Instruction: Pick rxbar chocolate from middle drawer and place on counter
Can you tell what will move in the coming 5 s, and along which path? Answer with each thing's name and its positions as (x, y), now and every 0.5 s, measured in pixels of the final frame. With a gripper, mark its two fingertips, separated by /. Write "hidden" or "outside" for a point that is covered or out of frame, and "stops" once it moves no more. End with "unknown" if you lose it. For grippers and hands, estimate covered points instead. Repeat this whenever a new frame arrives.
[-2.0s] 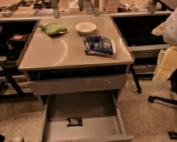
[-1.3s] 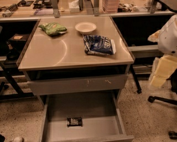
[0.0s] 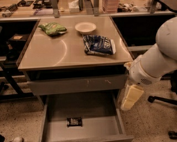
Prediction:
robot gripper with yellow fingers: (124, 109)/(125, 65) (112, 114)/(114, 74) (104, 116)/(108, 79) (98, 118)/(102, 83) (90, 122)/(93, 89) (85, 124)/(90, 92) (83, 126)/(88, 95) (78, 130)/(84, 100) (76, 131)/(82, 102) (74, 132)/(81, 104) (73, 133)/(79, 105)

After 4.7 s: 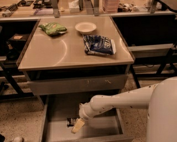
black rxbar chocolate bar: (74, 122) (74, 122) (74, 122) (74, 122) (74, 122) (75, 122) (74, 123) (74, 124) (73, 121) (73, 119) (72, 117)
robot gripper with yellow fingers: (73, 132)/(80, 105) (73, 133)/(79, 106) (72, 134)/(78, 108) (72, 135)/(78, 110) (72, 132)/(77, 112) (72, 127)/(75, 115) (72, 126)/(74, 117) (71, 125)/(73, 118) (71, 120)/(72, 115) (70, 116)/(71, 112) (70, 114)/(71, 110)

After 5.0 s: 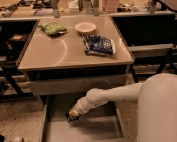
black rxbar chocolate bar: (72, 117) (73, 114) (72, 110) (71, 107) (71, 103) (70, 98) (69, 91) (69, 82) (66, 72) (64, 65) (62, 60)
robot gripper with yellow fingers: (70, 114)/(71, 110) (70, 110)/(71, 107) (69, 106)/(70, 103) (68, 102)/(70, 99) (67, 98)/(69, 95) (66, 94)/(68, 90) (66, 87)/(67, 83) (64, 77)/(66, 74) (62, 67)/(63, 64) (60, 60)/(61, 56) (59, 56)/(60, 52)

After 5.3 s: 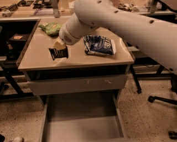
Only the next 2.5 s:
black rxbar chocolate bar: (59, 53) (64, 53) (66, 53) stops
robot gripper with yellow fingers: (55, 48)/(56, 44) (52, 44)/(53, 41) (49, 46)/(50, 43) (49, 46)/(50, 43) (48, 49)/(51, 40) (48, 51)/(52, 37)

